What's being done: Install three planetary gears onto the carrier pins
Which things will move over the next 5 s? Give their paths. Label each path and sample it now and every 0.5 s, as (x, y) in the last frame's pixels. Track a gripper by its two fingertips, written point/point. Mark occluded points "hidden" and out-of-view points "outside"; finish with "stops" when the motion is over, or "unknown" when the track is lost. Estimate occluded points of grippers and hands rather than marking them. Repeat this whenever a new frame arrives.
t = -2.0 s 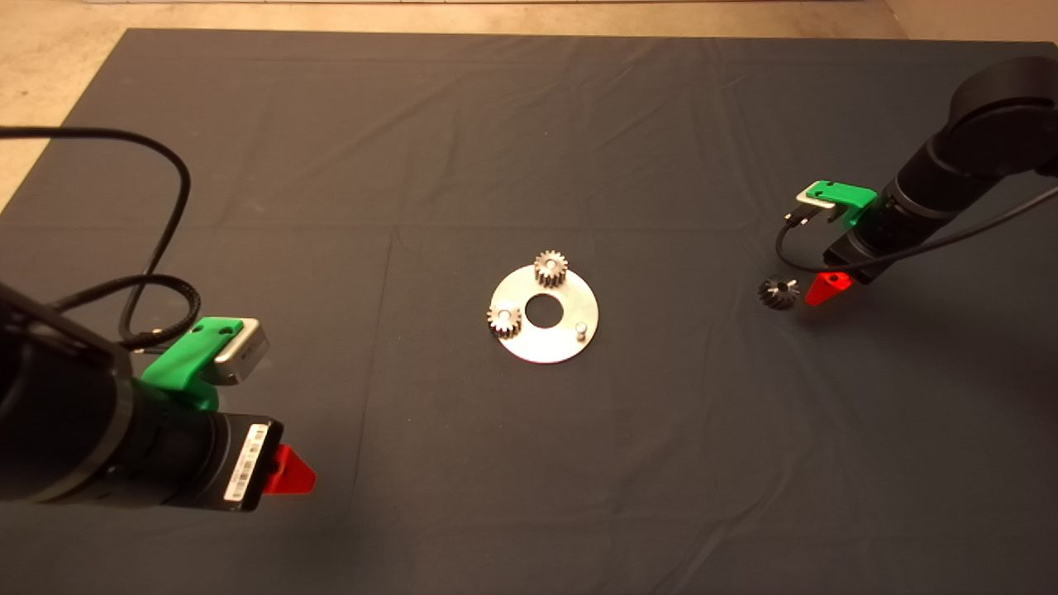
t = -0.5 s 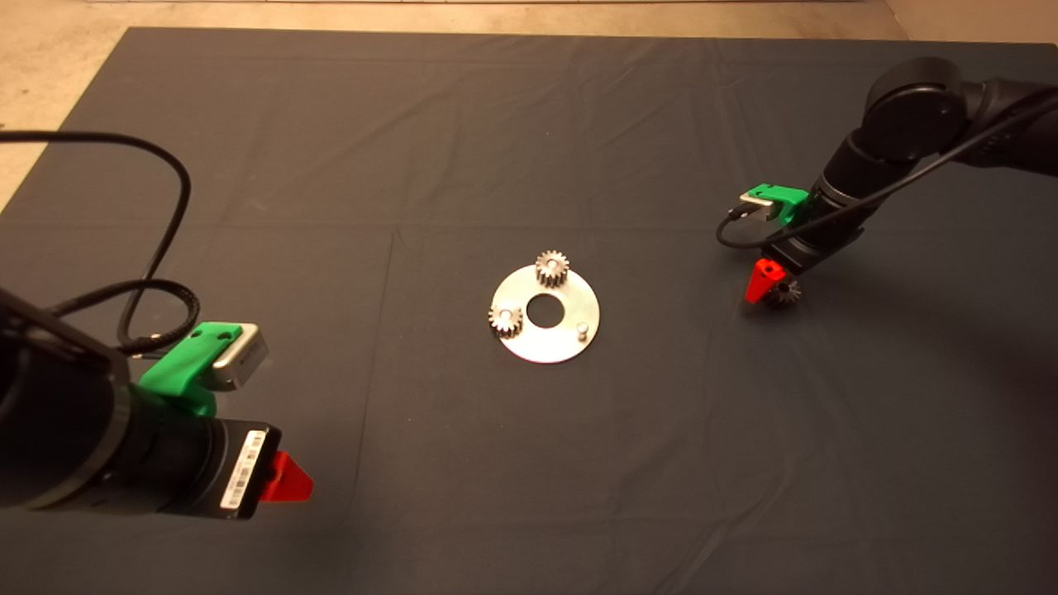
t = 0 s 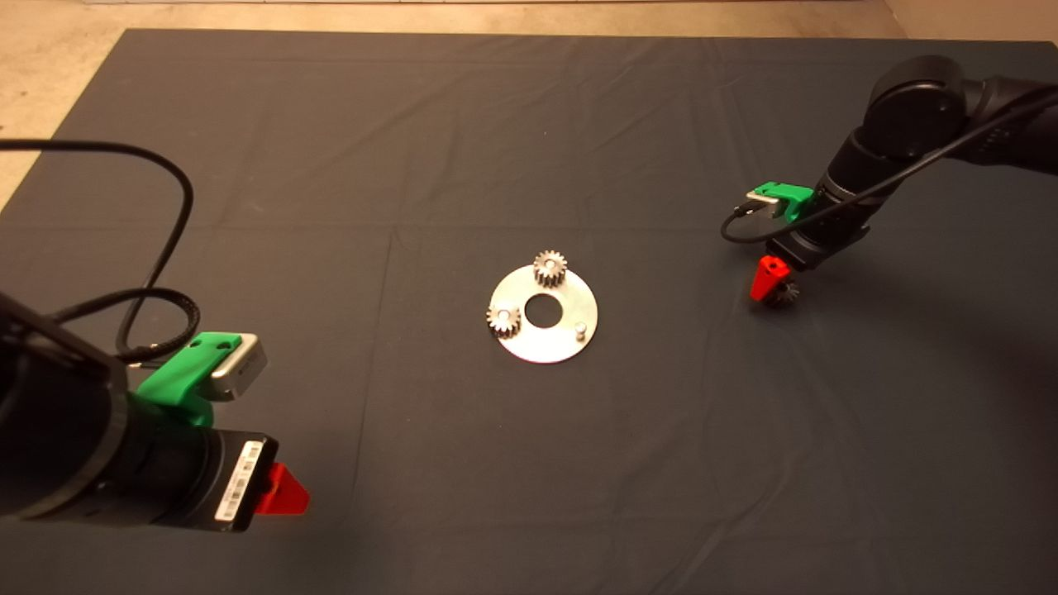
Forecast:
robot's right gripper: (761, 296)/(809, 270) (759, 308)/(806, 282) (761, 307)/(805, 282) (765, 305)/(804, 283) (768, 308)/(801, 289) (771, 307)/(799, 291) (772, 306)/(798, 292) (777, 303)/(799, 291) (776, 306)/(796, 295) (776, 306)/(795, 295) (772, 315)/(788, 302)

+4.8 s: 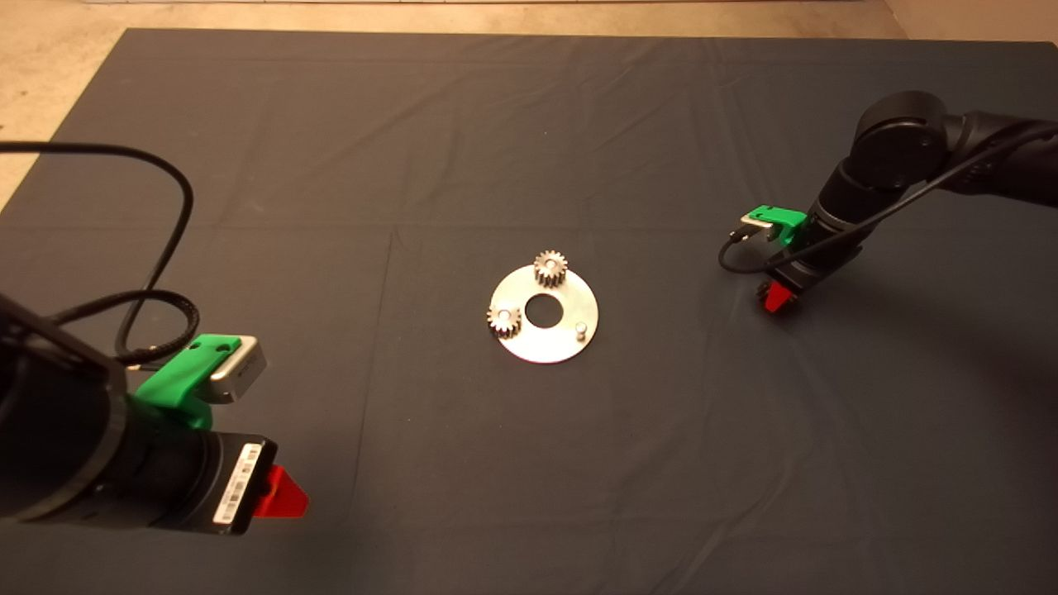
small metal gear: (777, 294) (766, 251) (715, 229) (644, 228) (603, 244) (590, 265) (585, 285) (580, 305) (579, 314) stops
robot's left gripper: (196, 506)/(289, 509) (195, 507)/(289, 510) (195, 508)/(289, 510) (195, 509)/(289, 512) (195, 514)/(288, 516) (195, 516)/(288, 519) (194, 516)/(288, 519) (194, 517)/(288, 519) (195, 521)/(288, 524) stops
robot's right gripper: (775, 308)/(792, 296) (774, 269)/(791, 255) (716, 242)/(733, 229) (637, 242)/(653, 227) (600, 258)/(615, 241) (587, 288)/(601, 269) (582, 308)/(594, 287) (581, 314)/(591, 292) (580, 321)/(588, 299) stops

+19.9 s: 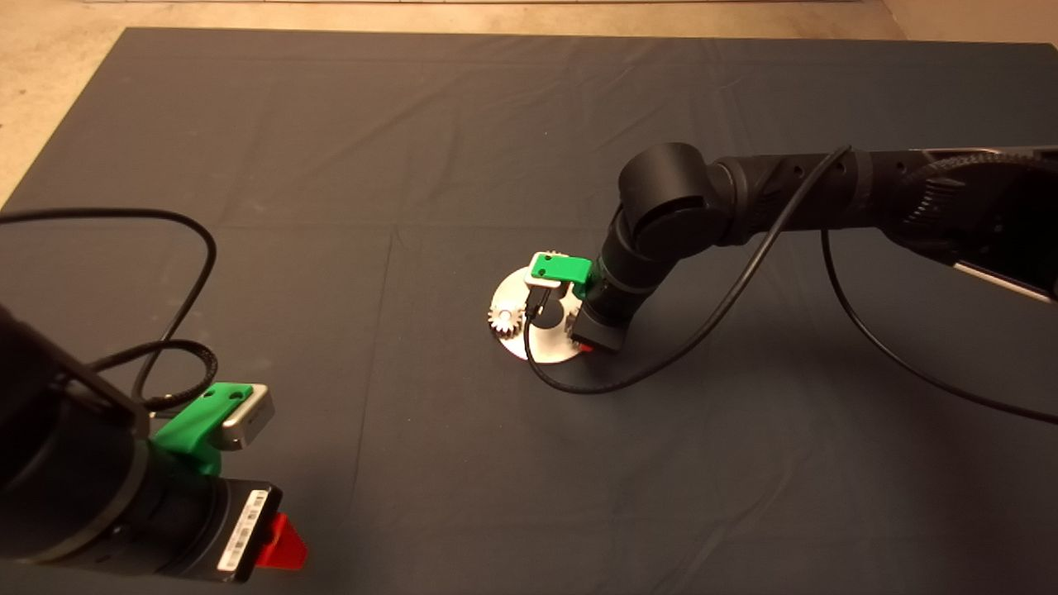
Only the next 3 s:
robot's left gripper: (195, 558)/(289, 560) (195, 558)/(289, 560) (195, 558)/(289, 560) (195, 558)/(289, 560) (187, 558)/(292, 561) (182, 555)/(299, 563) (198, 551)/(312, 564)
robot's right gripper: (585, 343)/(593, 322) (585, 344)/(593, 321) (583, 348)/(594, 319) (585, 334)/(599, 291) (755, 345)/(780, 296) (912, 444)/(971, 410) (950, 471)/(1027, 440)

